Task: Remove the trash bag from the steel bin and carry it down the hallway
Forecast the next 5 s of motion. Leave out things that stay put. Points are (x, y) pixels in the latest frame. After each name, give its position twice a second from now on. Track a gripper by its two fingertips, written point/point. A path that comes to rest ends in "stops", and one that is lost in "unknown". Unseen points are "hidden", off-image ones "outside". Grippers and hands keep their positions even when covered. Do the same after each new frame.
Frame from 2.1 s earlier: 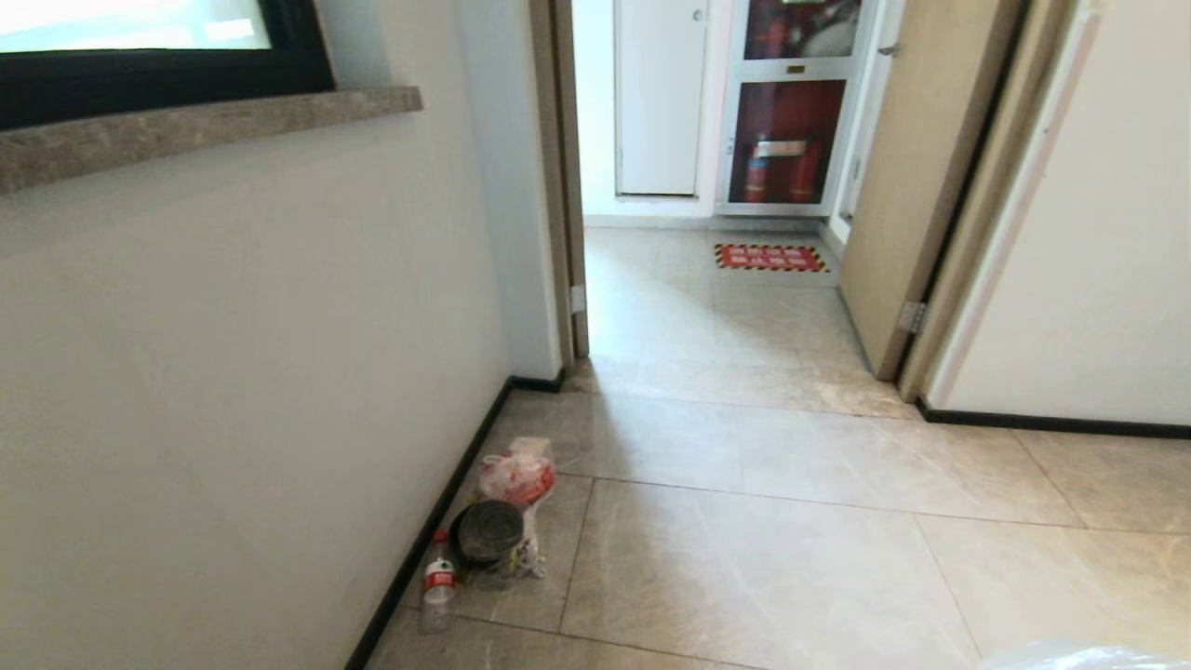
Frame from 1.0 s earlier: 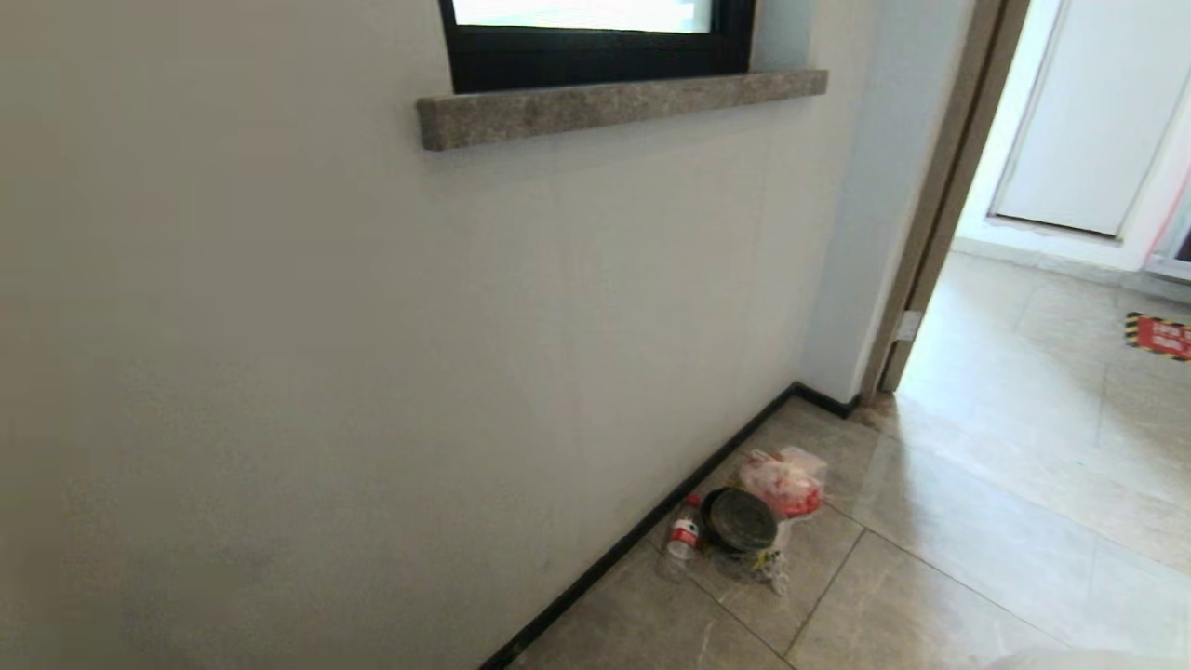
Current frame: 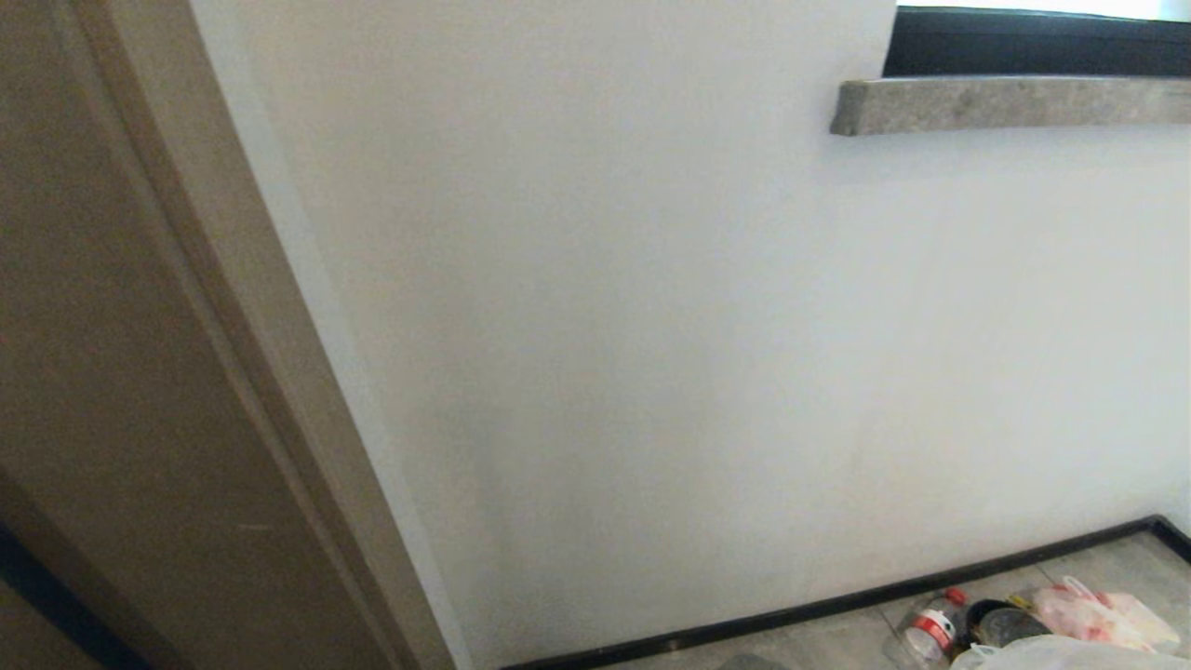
translucent white trash bag: (1061, 657) (1064, 657) (1062, 656) (1058, 655) (1049, 654) (1039, 649) (1033, 641) (1026, 633) (1044, 620) (1031, 625) (993, 620)
robot's right gripper: outside outside outside outside outside outside outside outside outside outside (1077, 610)/(1079, 609)

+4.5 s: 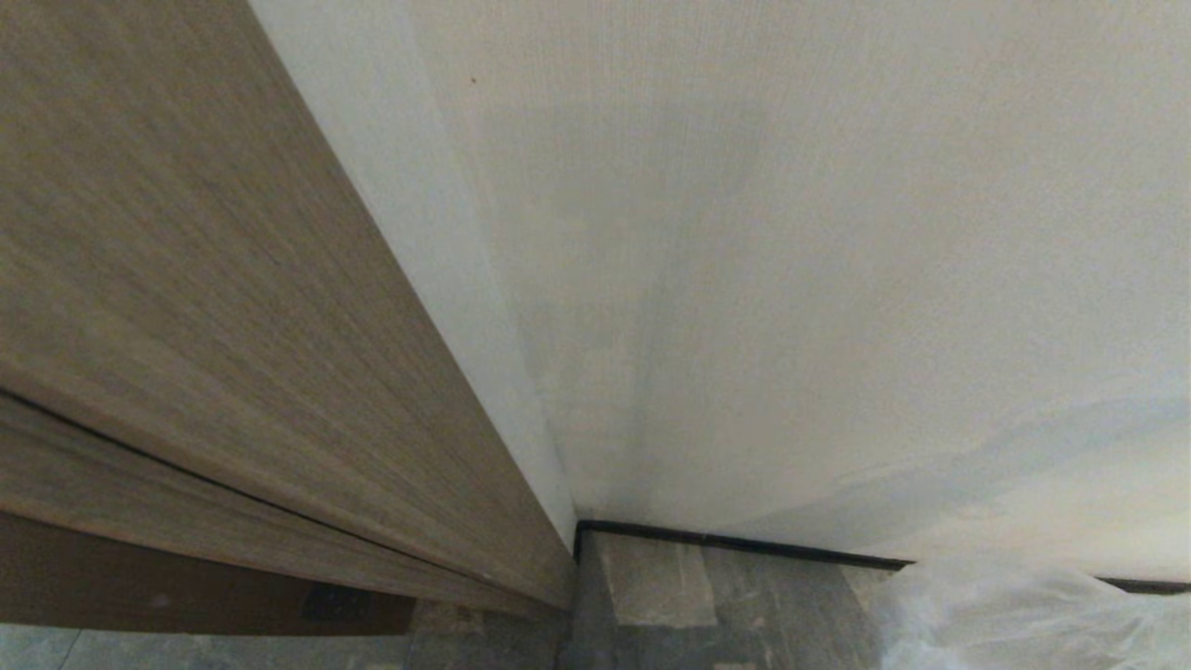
translucent white trash bag: (1029, 625) (990, 620) (958, 620) (942, 622) (923, 607) (915, 609) (909, 609) (904, 609) (909, 610) (889, 613) (877, 610)
robot's right gripper: (1185, 624)/(1188, 623) (1076, 614)/(1078, 613) (1078, 661)/(1080, 660) (1040, 637)/(1042, 635) (1025, 649)/(1026, 647) (1007, 640)/(1009, 639) (995, 641)/(997, 639) (982, 660)/(1015, 631) outside/(1063, 626) outside/(1104, 625) (971, 610)/(1058, 560)

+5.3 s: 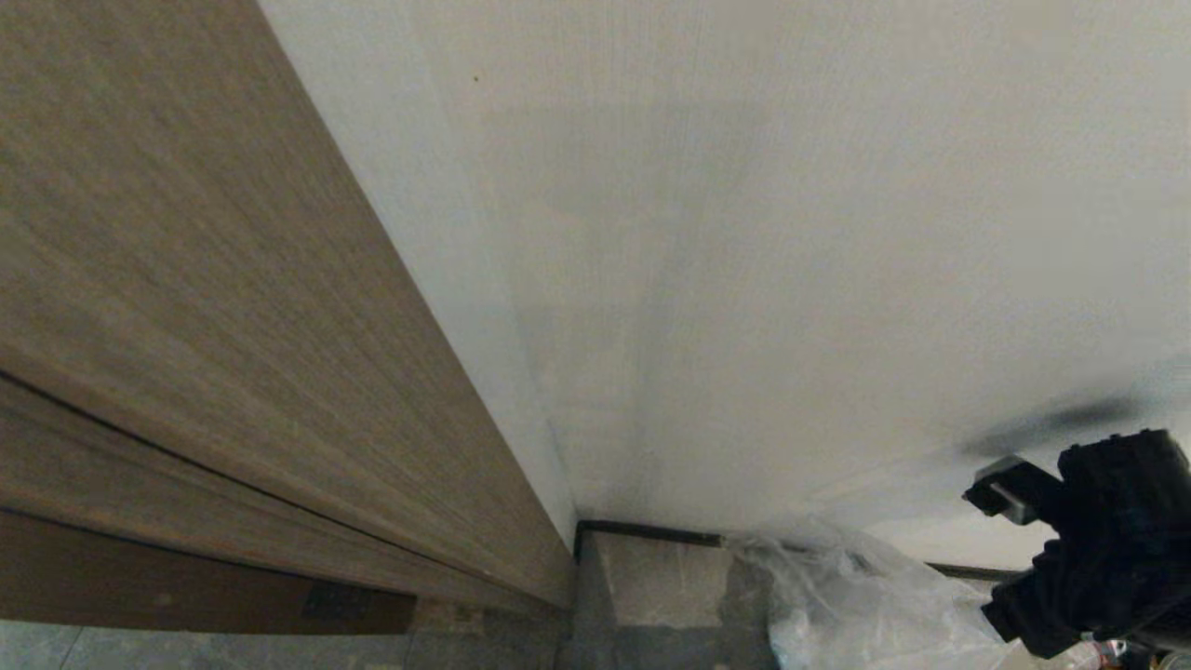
translucent white trash bag: (880, 607) (870, 612) (881, 604) (894, 596) (906, 610) (891, 628) (909, 639) (932, 638) (950, 636) (965, 636) (968, 636)
robot's right gripper: (965, 610)/(1052, 559) outside/(1107, 634) (972, 601)/(1066, 551) (983, 535)/(1090, 491) outside/(1181, 646) outside/(1172, 665) outside/(1168, 660) outside (1113, 666)/outside outside outside

